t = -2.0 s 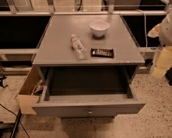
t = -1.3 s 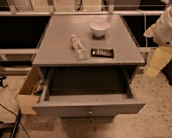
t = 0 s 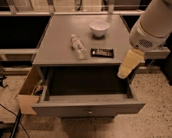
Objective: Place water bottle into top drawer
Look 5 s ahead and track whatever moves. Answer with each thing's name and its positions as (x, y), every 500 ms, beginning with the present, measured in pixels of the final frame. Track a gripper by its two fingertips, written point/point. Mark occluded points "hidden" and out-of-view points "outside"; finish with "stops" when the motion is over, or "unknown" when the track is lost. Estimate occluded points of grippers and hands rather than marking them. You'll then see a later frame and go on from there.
robot gripper: (121, 77)/(132, 36) (108, 68)/(121, 33) (92, 58)/(104, 29) (85, 55)/(97, 29) (83, 54)/(95, 28) (80, 53)/(93, 29) (76, 52)/(91, 30) (70, 52)/(88, 32) (66, 52)/(86, 34) (62, 53)/(84, 35) (58, 54)/(83, 37)

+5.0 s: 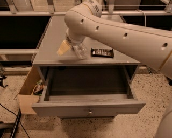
clear plastic water bottle: (79, 47) (79, 47) (80, 47) (80, 46) (80, 46) (80, 44) (81, 39) (84, 36) (87, 33) (91, 32) (94, 35)
robot gripper: (58, 54)/(83, 37) (61, 54)/(86, 38) (63, 53)/(90, 39) (65, 53)/(89, 40) (69, 52)/(85, 41) (72, 49)/(83, 39) (75, 44)/(84, 34) (78, 41)/(86, 31) (81, 39)/(88, 28) (85, 38)/(91, 27) (90, 43)/(95, 29)

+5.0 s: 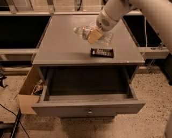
clear plastic water bottle: (94, 35) (107, 45) (110, 48) (109, 53) (109, 65) (107, 72) (105, 75) (103, 77) (98, 82) (95, 85) (95, 87)
robot gripper: (90, 43)/(95, 29) (102, 52)/(107, 37) (105, 56)/(110, 40) (104, 61)/(108, 44) (105, 74)/(108, 56) (104, 81)/(107, 64) (102, 84)/(104, 67) (100, 85)/(102, 70) (96, 89)/(97, 74) (94, 92)/(94, 78) (93, 93)/(94, 80)

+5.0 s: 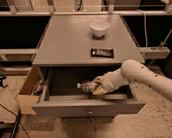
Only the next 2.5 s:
clear plastic water bottle: (95, 87) (93, 87) (90, 88) stops
robot gripper: (93, 93)/(94, 80) (91, 94)/(92, 81) (89, 94)/(89, 81) stops

